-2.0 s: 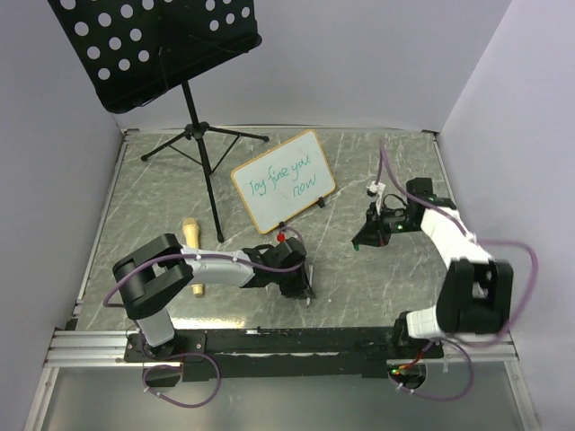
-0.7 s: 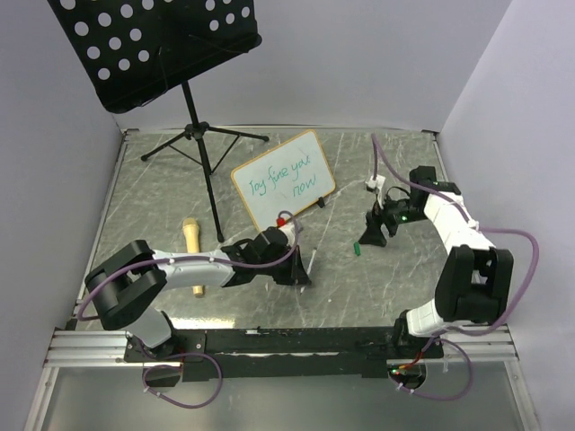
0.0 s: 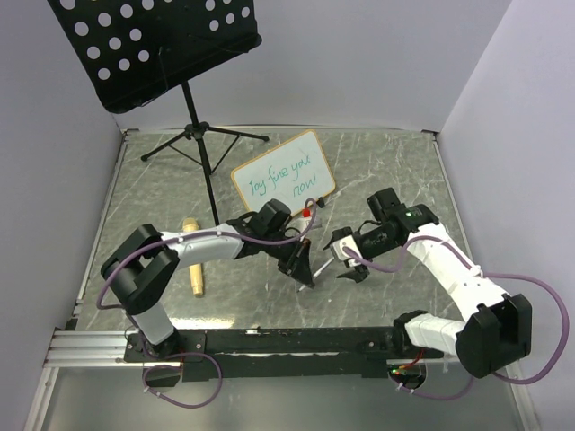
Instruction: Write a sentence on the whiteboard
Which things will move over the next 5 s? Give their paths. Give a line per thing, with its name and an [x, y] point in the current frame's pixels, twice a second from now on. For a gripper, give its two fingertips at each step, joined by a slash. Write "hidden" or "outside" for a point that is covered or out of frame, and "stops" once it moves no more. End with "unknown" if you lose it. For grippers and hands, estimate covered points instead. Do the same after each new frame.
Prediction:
white marker pen: [315, 275] [317, 278] [319, 279] [339, 265] [382, 223] [402, 204] stops
green marker cap: hidden hidden hidden [357, 249] [357, 249] [357, 249] [356, 249] [344, 253] [322, 259] [314, 258] [310, 257]
robot's left gripper: [313, 286]/[313, 286] [315, 287]/[315, 287] [315, 286]/[316, 286] [292, 241]/[307, 244] [323, 243]/[344, 237] [345, 253]/[360, 249] [347, 247]/[357, 245] [342, 248]/[350, 248] [315, 256]/[323, 256] [306, 253]/[314, 254] [306, 253]/[310, 253]
robot's right gripper: [336, 277]/[324, 251] [324, 273]/[321, 268] [324, 273]/[322, 270] [344, 266]/[344, 265] [393, 220]/[394, 219] [403, 215]/[404, 215] stops

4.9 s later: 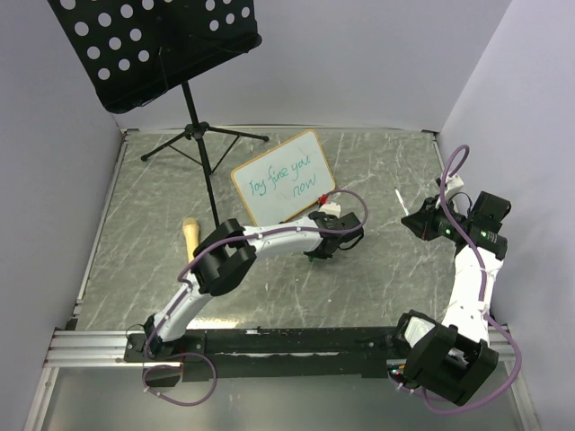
white marker pen: [404, 206] [403, 207] [392, 213] [353, 231] [321, 265] [312, 279] [307, 274] [307, 274] [308, 271] [308, 271] [301, 264]
green marker cap: [311, 257] [308, 257] [300, 258] [291, 262] [285, 267] [281, 267] [283, 268] [284, 267] [287, 265] [287, 266] [281, 260]
robot's left gripper: [307, 252]/[311, 253] [304, 253]/[308, 253] [301, 253]/[303, 254] [289, 257]/[291, 256] [282, 264]/[283, 263] [278, 264]/[279, 262] [281, 265]/[281, 263] [281, 265]/[282, 263] [284, 265]/[284, 263] [284, 266]/[285, 264] [282, 278]/[282, 278]
robot's right gripper: [403, 219]/[405, 218] [402, 220]/[403, 220] [393, 223]/[394, 223] [358, 240]/[359, 239] [330, 272]/[330, 270] [320, 284]/[321, 283] [315, 280]/[315, 278] [315, 280]/[315, 278] [315, 276]/[316, 275] [315, 277]/[316, 276] [309, 270]/[310, 268]

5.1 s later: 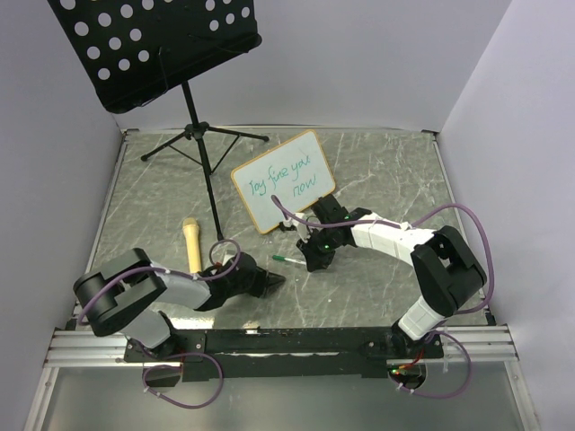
robot's left gripper: [282, 279]/[282, 277] [259, 267]/[260, 261] [252, 262]/[256, 257] [258, 260]/[261, 255] [260, 260]/[263, 256] stops

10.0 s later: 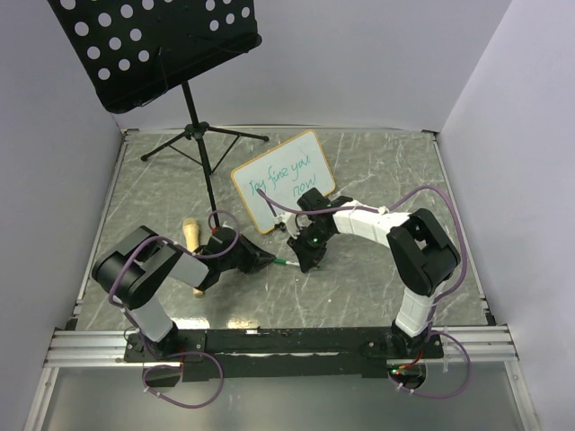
white marker pen: [301, 265] [302, 266] [304, 267] [307, 268] [311, 269] [314, 271] [310, 270] [304, 263] [317, 245] [356, 231] [374, 225]
green marker cap: [279, 261] [282, 260] [285, 260] [289, 260] [294, 261] [296, 262] [292, 262] [286, 254] [302, 234] [343, 217] [363, 211]
robot's left gripper: [273, 259]/[274, 258] [275, 257]/[275, 257] [279, 256]/[280, 256] [284, 256]/[284, 256] [289, 257]/[289, 257] [294, 258]/[295, 258] [284, 262]/[286, 258] [276, 268]/[282, 259] [268, 270]/[277, 261] [241, 243]/[261, 235] [227, 244]/[249, 237]
robot's right gripper: [302, 271]/[303, 270] [303, 271]/[303, 270] [306, 273]/[307, 272] [310, 275]/[310, 274] [314, 277]/[315, 276] [319, 279]/[320, 278] [312, 278]/[313, 277] [304, 266]/[304, 265] [315, 256]/[316, 255] [366, 238]/[367, 237] [375, 233]/[380, 231]

